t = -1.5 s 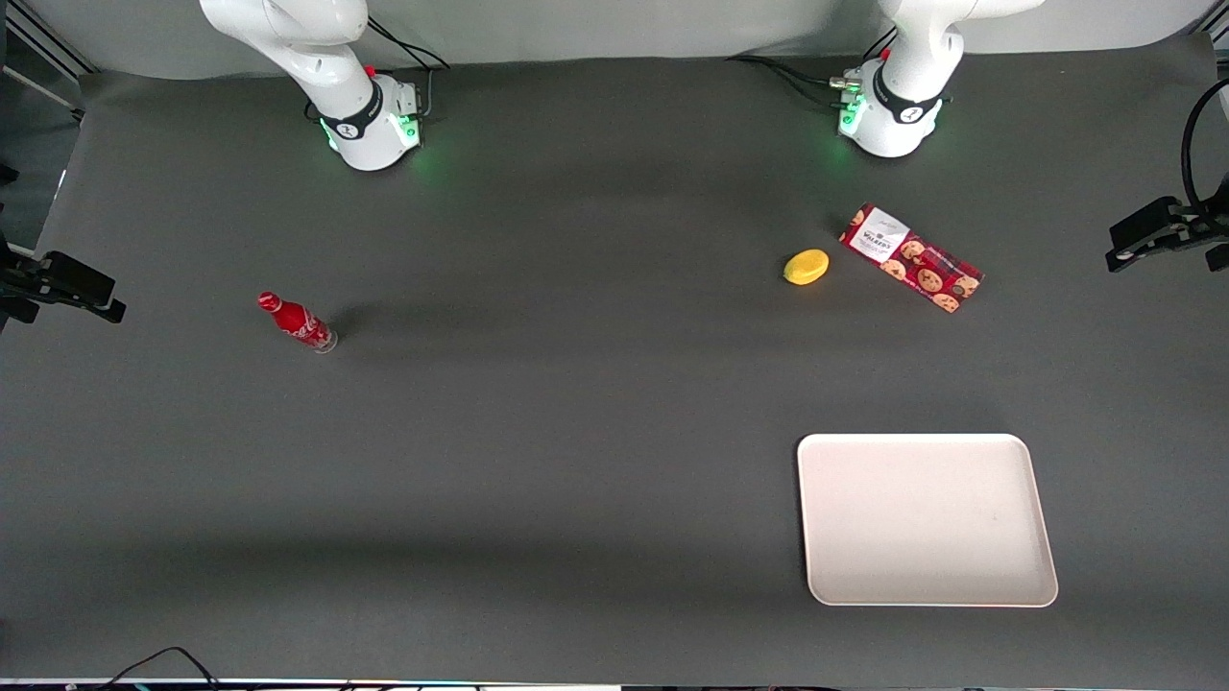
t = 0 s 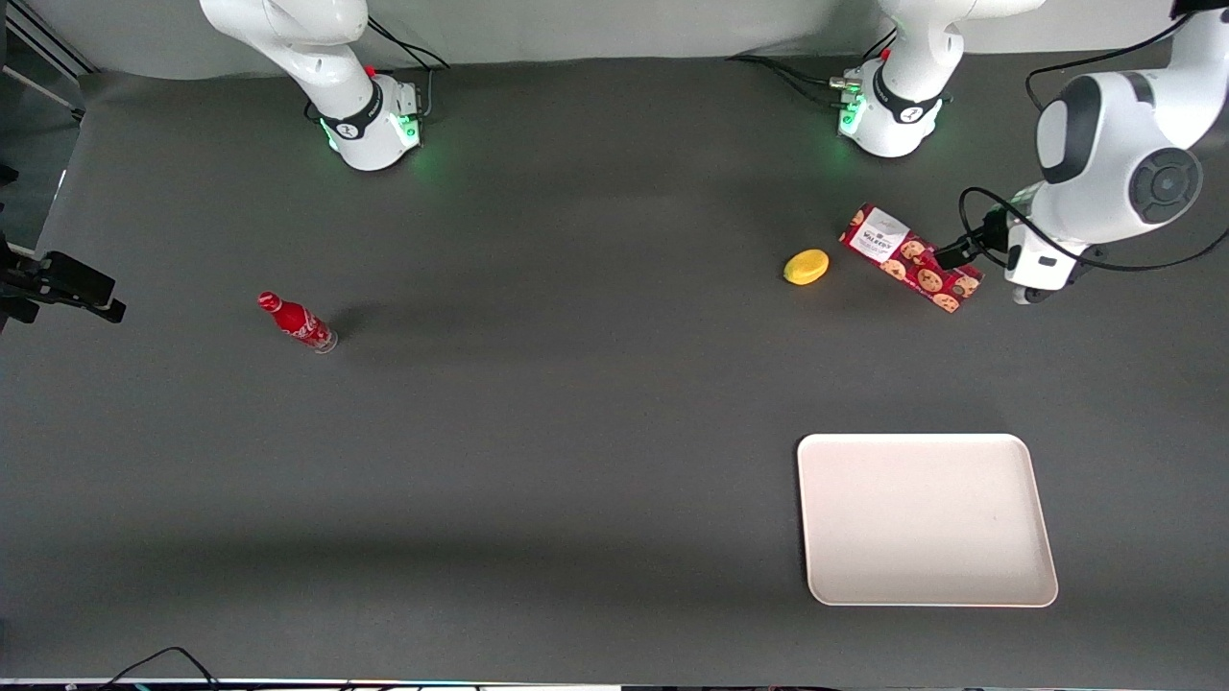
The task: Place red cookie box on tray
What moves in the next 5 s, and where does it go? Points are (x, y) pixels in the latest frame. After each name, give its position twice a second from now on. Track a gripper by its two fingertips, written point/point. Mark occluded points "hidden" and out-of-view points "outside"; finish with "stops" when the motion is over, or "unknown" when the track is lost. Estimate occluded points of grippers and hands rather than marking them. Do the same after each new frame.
red cookie box: (910, 259) (910, 259) (910, 259) (914, 260) (932, 276) (991, 328) (1032, 404) (1034, 481) (1034, 518) stops
right gripper: (937, 250)/(941, 265) (921, 251)/(912, 268) (916, 254)/(905, 271) (922, 254)/(910, 267) (940, 269)/(928, 281) (998, 312)/(986, 323) (1036, 383)/(1024, 393) (1034, 461)/(1023, 470) (1043, 486)/(1033, 497) (1061, 465)/(1055, 480) (1080, 444)/(1076, 462)

